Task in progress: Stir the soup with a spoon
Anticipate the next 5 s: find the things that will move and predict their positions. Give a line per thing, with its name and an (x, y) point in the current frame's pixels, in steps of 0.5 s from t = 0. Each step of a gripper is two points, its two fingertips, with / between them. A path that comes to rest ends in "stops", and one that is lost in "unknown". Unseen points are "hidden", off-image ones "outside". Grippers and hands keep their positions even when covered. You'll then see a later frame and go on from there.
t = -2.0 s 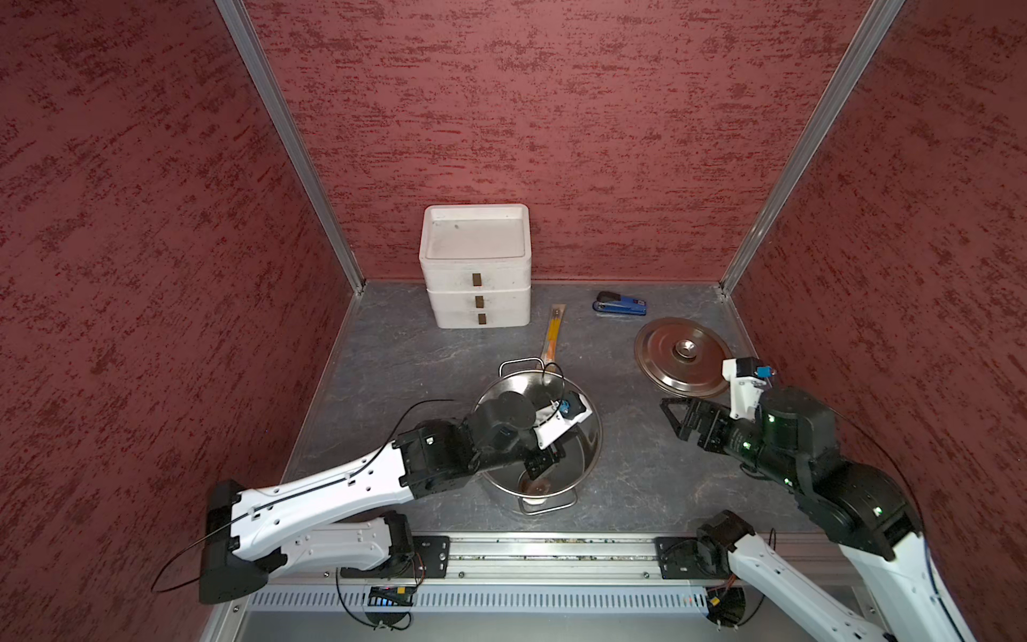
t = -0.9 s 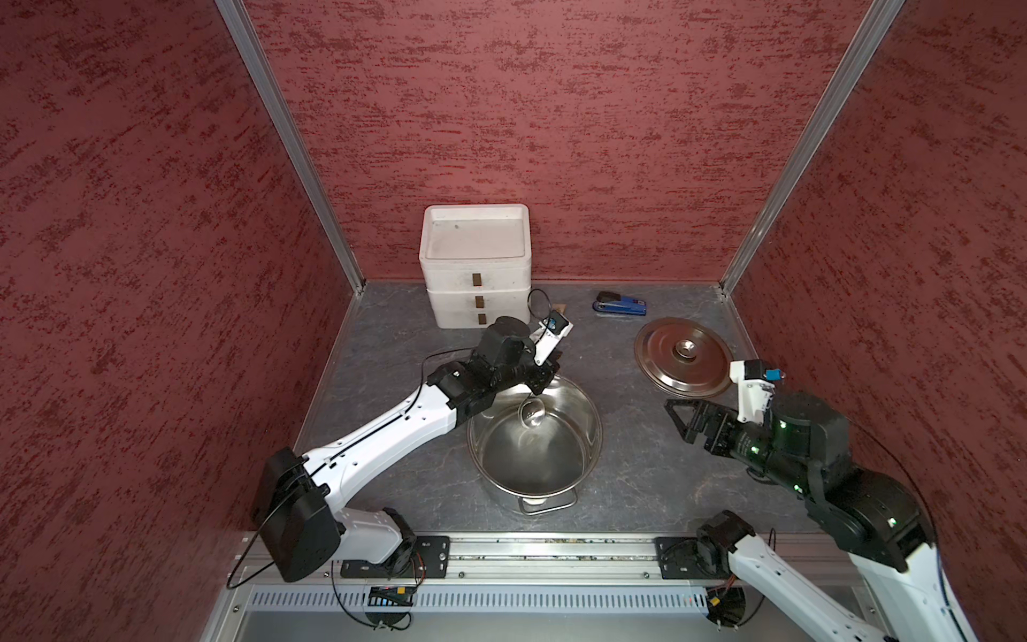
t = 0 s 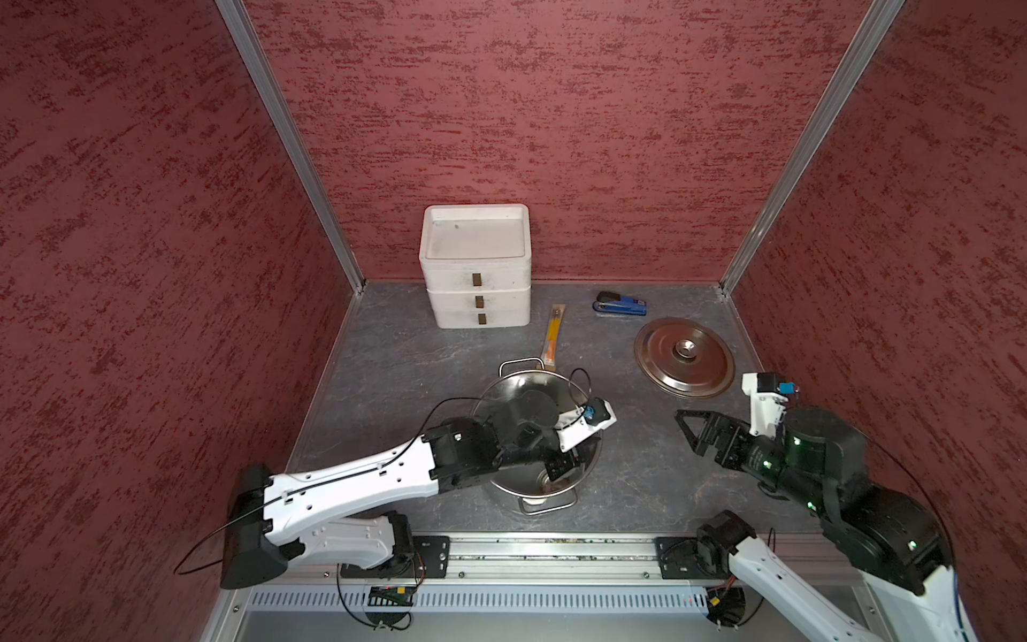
metal ladle spoon: (558, 470) (501, 451) (534, 427) (545, 418) (525, 433) (504, 448) (519, 414) (564, 418) (562, 458) (506, 452) (521, 415)
robot's left gripper: (596, 437)/(597, 439) (521, 403)/(522, 405) (541, 368)/(542, 369) (606, 396)/(607, 398) (603, 446)/(604, 448) (525, 402)/(527, 403) (540, 365)/(541, 366) (601, 385)/(602, 387) (603, 439)/(603, 442) (527, 418)/(528, 420) (540, 375)/(541, 377)

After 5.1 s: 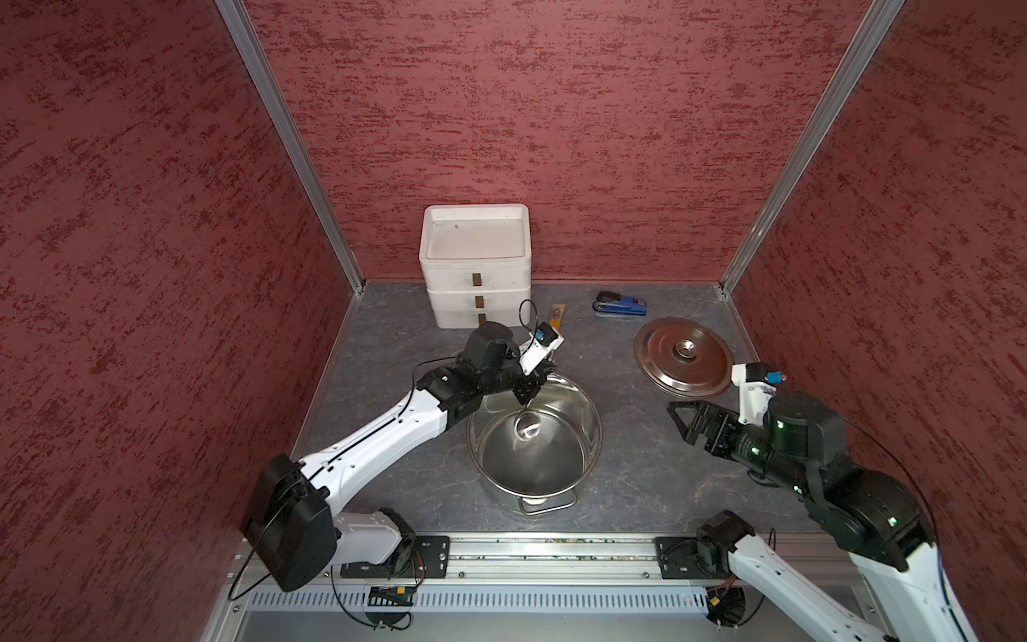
metal ladle spoon: (528, 406) (578, 437) (534, 477) (545, 446) (555, 415) (567, 452) (517, 464) (522, 454) (545, 442) (568, 430) (566, 395)
robot's left gripper: (554, 367)/(555, 368) (614, 405)/(615, 407) (570, 448)/(571, 450) (518, 399)/(519, 401) (570, 367)/(571, 369) (615, 424)/(616, 426) (549, 443)/(550, 446) (537, 394)/(538, 395) (591, 397)/(592, 399) (608, 441)/(608, 443) (596, 432)/(595, 433)
robot's right gripper: (668, 406)/(705, 418) (674, 411)/(710, 422) (672, 410)/(708, 421) (667, 405)/(703, 417) (673, 409)/(709, 420) (677, 413)/(713, 425) (672, 409)/(708, 421) (665, 402)/(702, 414) (670, 400)/(706, 412) (641, 386)/(666, 405) (590, 375)/(596, 395)

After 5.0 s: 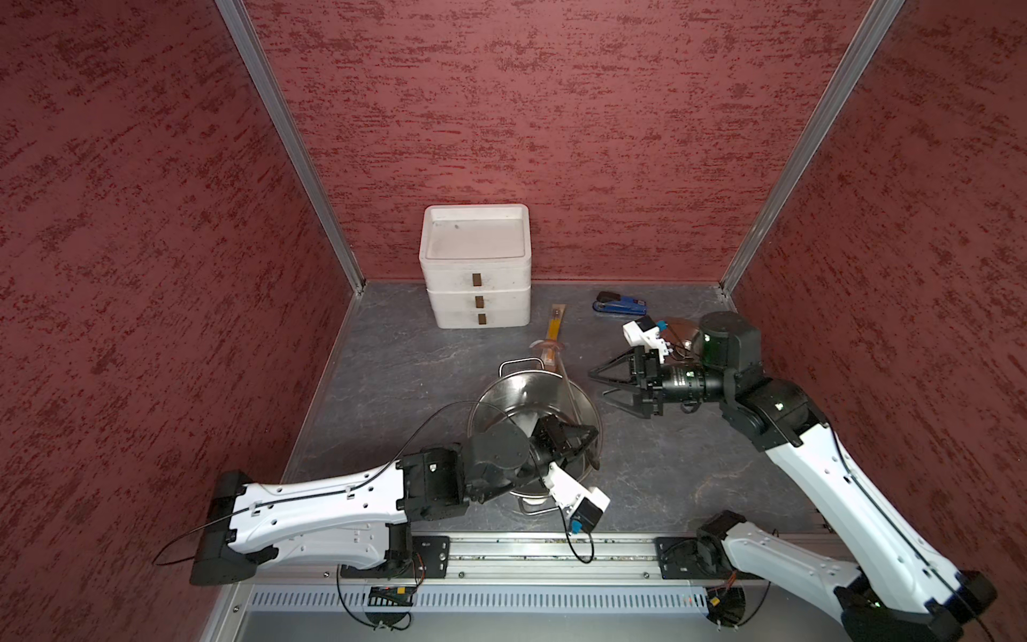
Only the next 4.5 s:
metal ladle spoon: (566, 395) (575, 387) (590, 378) (607, 373) (624, 388) (610, 408) stops
robot's left gripper: (596, 432)/(595, 433) (603, 432)/(602, 433) (602, 432)/(601, 433) (548, 364)/(572, 411) (411, 344)/(459, 340) (393, 379)/(436, 361) (378, 394)/(423, 383) (383, 390)/(424, 384) (403, 369)/(441, 368) (405, 360)/(442, 360)
robot's right gripper: (590, 375)/(596, 395) (571, 369)/(574, 387) (565, 378)/(565, 380) (616, 343)/(616, 344) (617, 387)/(618, 388) (603, 402)/(604, 402) (604, 400)/(615, 406) (655, 368)/(695, 370) (657, 385)/(696, 384) (650, 364)/(687, 363)

